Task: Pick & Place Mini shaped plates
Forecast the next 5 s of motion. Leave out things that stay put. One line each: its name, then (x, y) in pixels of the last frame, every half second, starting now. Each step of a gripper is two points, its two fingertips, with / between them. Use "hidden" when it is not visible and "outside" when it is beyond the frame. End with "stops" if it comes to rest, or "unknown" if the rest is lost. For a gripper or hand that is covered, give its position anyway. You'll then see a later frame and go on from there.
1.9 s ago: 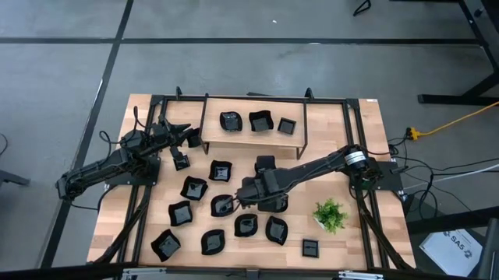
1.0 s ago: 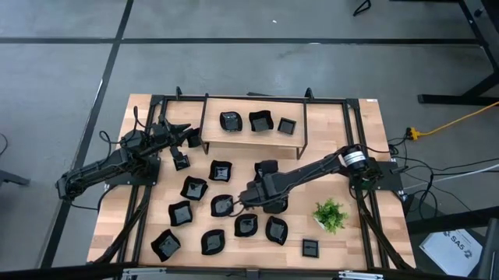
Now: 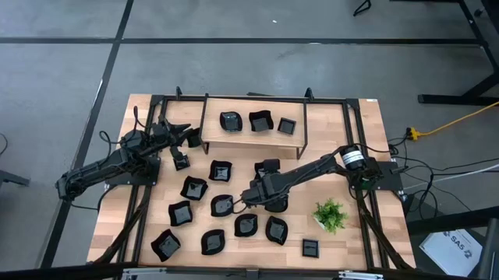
black wavy square dish: (264, 171) (263, 168) (261, 164) (256, 148) (256, 129) (261, 116) (262, 116) (260, 119) stops
robot's right gripper: (272, 182)/(271, 178) (271, 178)/(271, 178) (267, 176)/(267, 176) (264, 163)/(264, 163) (264, 135)/(264, 135) (266, 127)/(266, 127) (269, 125)/(269, 124) (269, 126)/(269, 124) (267, 132)/(267, 130) (264, 142)/(265, 140) (267, 153)/(267, 151)

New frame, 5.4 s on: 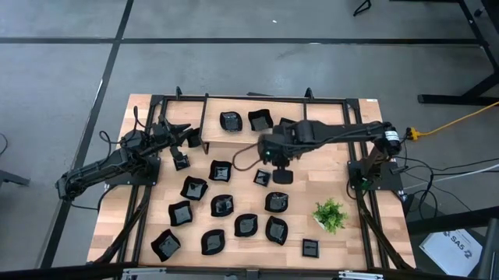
robot's right gripper: (273, 161)/(273, 159) (281, 181)/(281, 178) (281, 192)/(281, 189) (285, 193)/(285, 191) (288, 193)/(288, 191) (293, 193)/(292, 191) (293, 193)/(292, 191) (287, 198)/(286, 195) (277, 209)/(275, 201) (275, 216)/(273, 207) (275, 214)/(274, 206)

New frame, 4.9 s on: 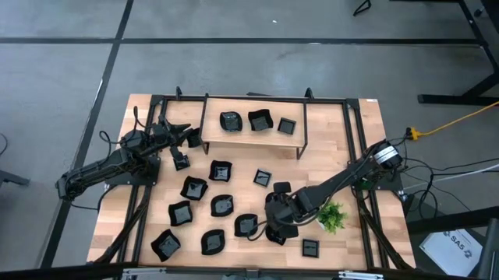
black leaf-shaped dish: (276, 202) (276, 199) (275, 198) (272, 196) (261, 189) (246, 180) (241, 138) (231, 120) (231, 119) (234, 121) (235, 122)
black leaf-shaped dish: (231, 121) (231, 121) (231, 121) (231, 121) (231, 121) (231, 121) (231, 121) (231, 121) (231, 121) (214, 124) (198, 129)
robot's right gripper: (275, 215)/(274, 207) (275, 210)/(275, 205) (275, 208)/(275, 207) (273, 205)/(273, 205) (269, 203)/(269, 203) (253, 187)/(253, 187) (239, 144)/(239, 144) (230, 123)/(230, 123) stops

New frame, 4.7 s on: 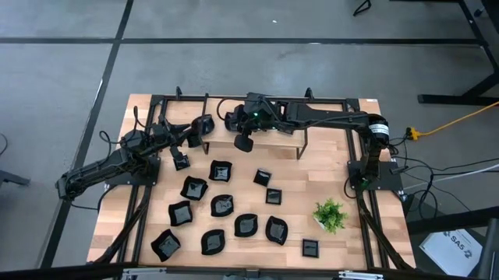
black leaf-shaped dish: (203, 125) (195, 132) (191, 134) stops
robot's right gripper: (231, 123)/(231, 122) (231, 124)/(232, 123) (232, 127)/(232, 125) (236, 156)/(235, 150) (250, 185)/(248, 179) (265, 203)/(264, 198) (274, 232)/(271, 227) (277, 243)/(277, 237) (284, 247)/(280, 242) (286, 242)/(282, 239) (286, 240)/(281, 237)

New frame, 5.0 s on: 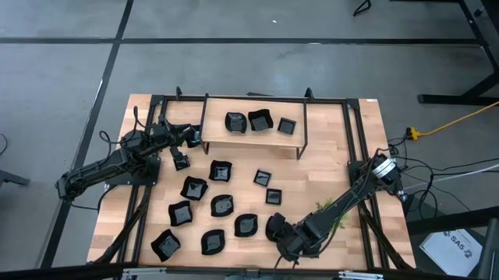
black leaf-shaped dish: (276, 230) (274, 229) (264, 222) (251, 186) (237, 149) (235, 134) (236, 125) (237, 119) (235, 121) stops
robot's right gripper: (286, 240)/(281, 237) (281, 237)/(280, 237) (271, 231)/(271, 231) (245, 188)/(245, 188) (236, 151)/(236, 151) (244, 136)/(244, 136) (247, 124)/(247, 124) (248, 123)/(248, 123) (246, 123)/(245, 123) (246, 123)/(244, 122) (245, 122)/(240, 121)

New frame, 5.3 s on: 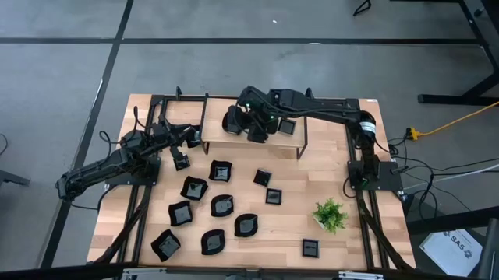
robot's right gripper: (243, 127)/(238, 125) (242, 145)/(238, 141) (241, 169)/(239, 163) (245, 193)/(243, 187) (254, 216)/(253, 210) (257, 220)/(257, 214) (267, 210)/(267, 204) (267, 209)/(267, 204) (270, 201)/(271, 195) stops

